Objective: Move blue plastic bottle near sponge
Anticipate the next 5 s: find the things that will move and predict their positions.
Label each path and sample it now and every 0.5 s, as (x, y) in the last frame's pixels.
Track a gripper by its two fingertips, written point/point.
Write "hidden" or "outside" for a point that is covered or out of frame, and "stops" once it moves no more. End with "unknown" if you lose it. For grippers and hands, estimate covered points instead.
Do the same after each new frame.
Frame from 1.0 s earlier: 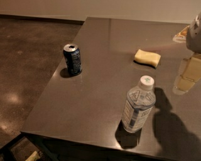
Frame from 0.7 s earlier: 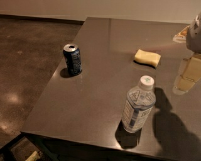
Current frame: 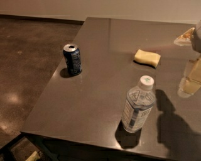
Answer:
clear plastic bottle: (138, 106) (138, 106) (138, 106) (138, 106) (138, 106) (138, 106) (138, 106) (140, 100) (147, 88) (155, 72) (158, 63)
robot gripper: (175, 42)/(181, 95) (175, 52)/(183, 108) (171, 64)/(180, 124) (164, 71)/(167, 135) (155, 72)/(154, 136) (147, 73)/(142, 133) (139, 75)/(134, 127) (141, 82)/(134, 111) (148, 75)/(139, 97) (156, 60)/(147, 80) (159, 50)/(150, 68)

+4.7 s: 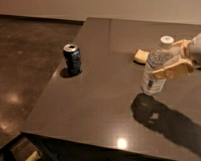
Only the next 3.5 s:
clear plastic bottle: (157, 67) (158, 60) (160, 53) (160, 51) (158, 52) (157, 53) stops
robot gripper: (159, 54)/(150, 74) (159, 48)/(151, 65) (160, 41)/(152, 57) (160, 40)/(152, 54) (159, 42)/(152, 55) (158, 43)/(151, 55) stops

